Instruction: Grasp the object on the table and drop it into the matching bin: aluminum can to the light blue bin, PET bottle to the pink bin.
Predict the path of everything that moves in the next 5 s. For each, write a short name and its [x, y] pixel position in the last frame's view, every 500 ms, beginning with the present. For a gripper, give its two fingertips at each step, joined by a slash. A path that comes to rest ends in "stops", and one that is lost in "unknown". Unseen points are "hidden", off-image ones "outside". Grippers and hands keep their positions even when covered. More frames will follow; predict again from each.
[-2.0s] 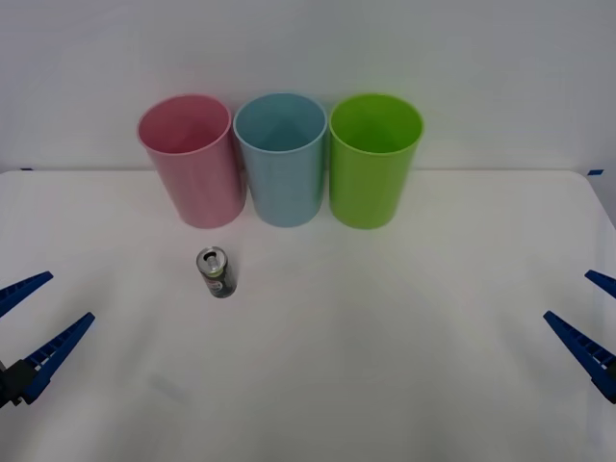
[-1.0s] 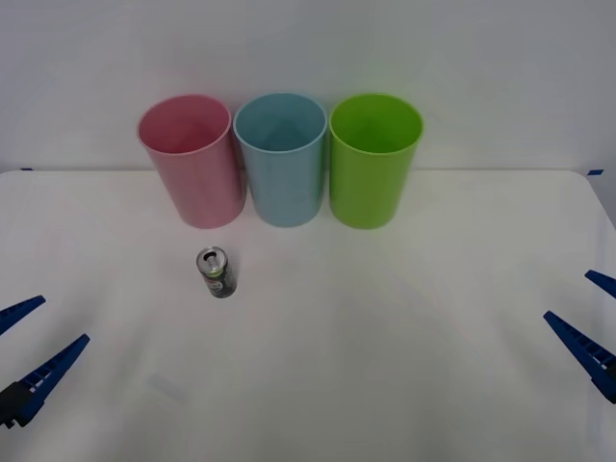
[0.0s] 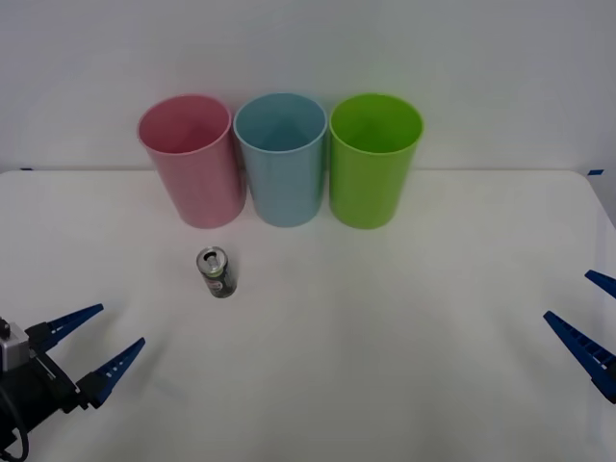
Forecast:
black aluminum soda can: [217, 272] [217, 272] [217, 272] [217, 272] [217, 272] [217, 272] [216, 272] [212, 272] [208, 272] [197, 261] [179, 234]
robot's left gripper: [139, 342]/[100, 310] [171, 325]/[131, 295] [193, 311]/[154, 282] [215, 299]/[178, 269] [231, 292]/[196, 262] [242, 287]/[207, 257] [245, 285]/[210, 255] [235, 276]/[218, 262] [226, 270]/[224, 268] [212, 261]/[209, 259] [198, 237]/[196, 236]

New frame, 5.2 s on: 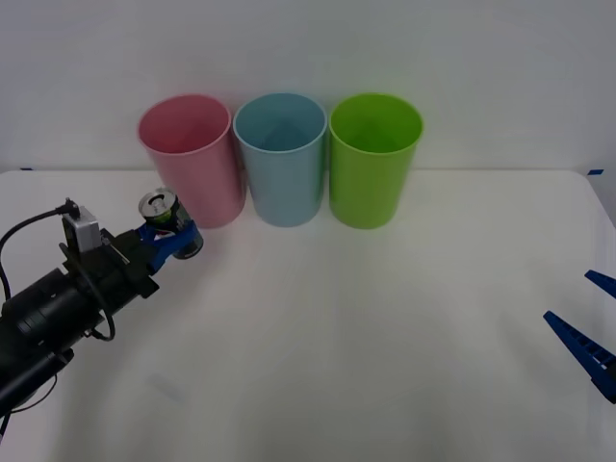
black aluminum soda can: [171, 223] [148, 174] [154, 126] [179, 94] [208, 71] [237, 47] [255, 40] [268, 46] [277, 107] hidden hidden
robot's left gripper: [191, 219]/[188, 217] [168, 170]/[166, 169] [167, 118]/[164, 116] [201, 81]/[198, 80] [231, 56]/[228, 56] [254, 39]/[251, 38] [275, 35]/[272, 34] [281, 37]/[276, 35] [303, 48]/[255, 28] [300, 56]/[246, 35] [266, 70]/[217, 52]

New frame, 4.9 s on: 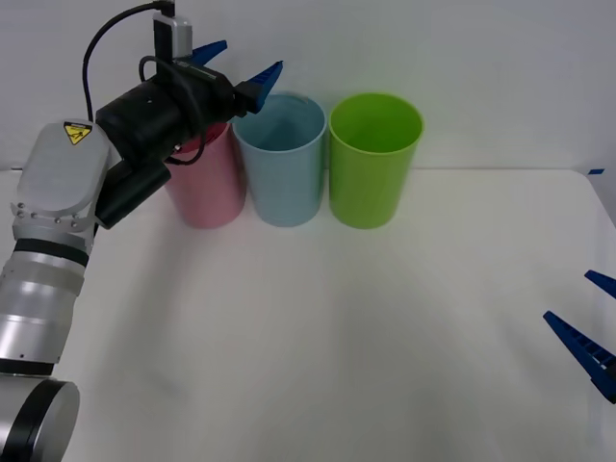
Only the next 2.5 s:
robot's left gripper: [278, 64]/[228, 45] [227, 90]/[180, 74] [151, 139]/[109, 121] [101, 196]/[60, 169] [53, 261]/[15, 223] [16, 310]/outside

